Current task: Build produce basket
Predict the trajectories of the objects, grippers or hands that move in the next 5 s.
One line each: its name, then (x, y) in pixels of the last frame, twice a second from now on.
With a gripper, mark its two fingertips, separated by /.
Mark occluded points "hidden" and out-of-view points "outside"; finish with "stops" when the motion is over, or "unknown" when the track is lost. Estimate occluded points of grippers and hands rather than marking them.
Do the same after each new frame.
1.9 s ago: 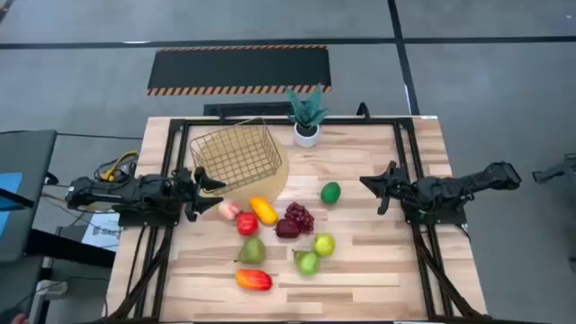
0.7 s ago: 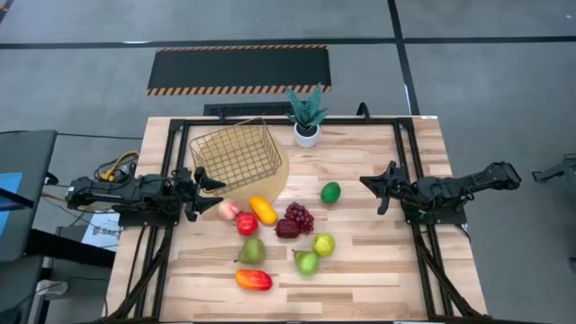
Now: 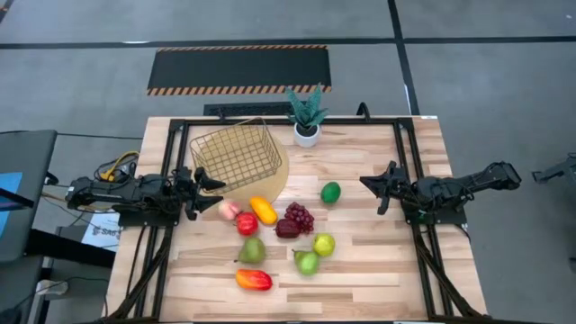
robot's left gripper: (226, 185)/(224, 197) (225, 180)/(224, 190) (224, 176)/(223, 182) (223, 173)/(221, 174) (209, 161)/(201, 166) (217, 174)/(209, 181) (221, 230)/(217, 237) (221, 238)/(219, 245) (206, 250)/(207, 258) (213, 231)/(223, 240) (219, 222)/(238, 234)
robot's right gripper: (360, 179)/(361, 178) (360, 179)/(361, 178) (360, 179)/(361, 178) (362, 176)/(362, 175) (363, 174)/(363, 173) (388, 151)/(387, 150) (400, 139)/(398, 135) (395, 142)/(393, 138) (376, 153)/(379, 140) (364, 158)/(370, 145) (363, 155)/(370, 143)

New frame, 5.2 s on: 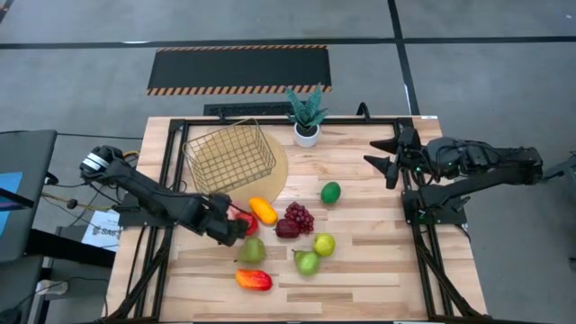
robot's left gripper: (221, 221)/(242, 226) (214, 209)/(236, 208) (222, 217)/(243, 213) (218, 215)/(240, 210) (219, 210)/(240, 205) (221, 214)/(242, 209) (221, 212)/(241, 207) (223, 212)/(239, 207) (225, 212)/(242, 208) (231, 210)/(249, 208) (236, 199)/(255, 201)

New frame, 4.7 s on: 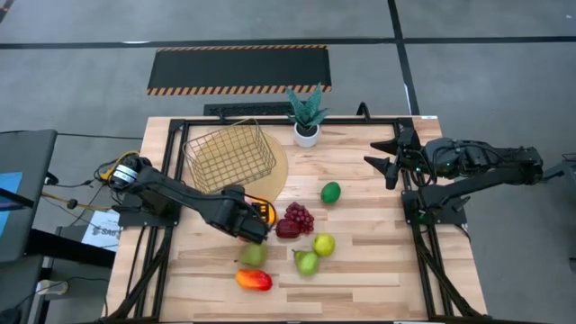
pink peach: hidden hidden hidden hidden (260, 147) (247, 140) (232, 123) (233, 125) (238, 131) (239, 138) (241, 145)
robot's left gripper: (235, 209)/(254, 209) (235, 187)/(254, 192) (240, 165)/(255, 177) (242, 149)/(254, 163) (254, 139)/(259, 157) (242, 131)/(240, 151) (219, 113)/(232, 127) (226, 129)/(240, 142) (237, 129)/(247, 143) (241, 134)/(249, 147) (240, 143)/(248, 156)
robot's right gripper: (364, 157)/(370, 145) (364, 157)/(370, 145) (363, 157)/(370, 145) (361, 159)/(368, 146) (357, 160)/(365, 148) (357, 159)/(364, 147) (357, 159)/(364, 147) (353, 161)/(360, 149) stops

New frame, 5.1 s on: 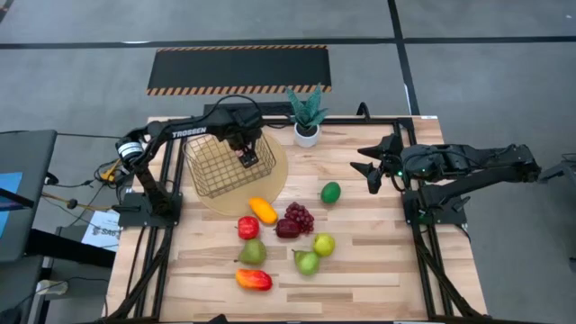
robot's left gripper: (241, 144)/(249, 156) (243, 145)/(250, 158) (244, 143)/(251, 156) (243, 144)/(250, 157) (243, 142)/(251, 156) (243, 141)/(252, 155) (243, 140)/(253, 156) (242, 139)/(253, 154) (237, 138)/(250, 154) (231, 189)/(246, 200) (231, 214)/(252, 222)

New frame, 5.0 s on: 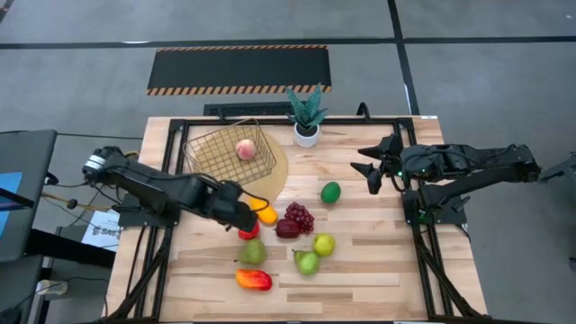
robot's left gripper: (231, 214)/(252, 222) (235, 220)/(257, 226) (238, 224)/(260, 227) (237, 225)/(259, 229) (237, 223)/(258, 228) (239, 222)/(254, 225) (240, 226)/(250, 229) (236, 231)/(249, 238) (236, 212)/(254, 226) stops

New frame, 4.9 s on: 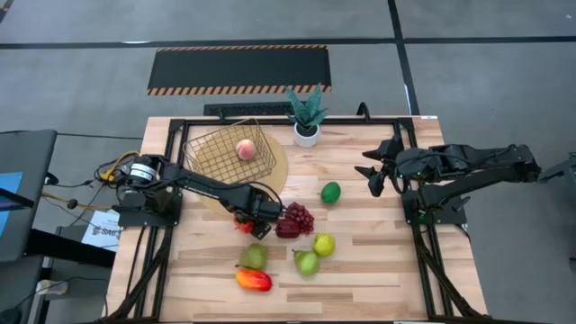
red pomegranate: (245, 222) (245, 225) (255, 211) (275, 182) (266, 183) (255, 188) (248, 195) (273, 188) (274, 151) (270, 131) (255, 116)
robot's left gripper: (238, 215)/(253, 229) (240, 217)/(254, 230) (250, 204)/(265, 214) (270, 177)/(281, 184) (283, 160)/(279, 170) (265, 184)/(238, 200) (259, 185)/(229, 203) (281, 176)/(270, 201) (270, 129)/(277, 155) (267, 121)/(277, 144) (241, 106)/(263, 118)

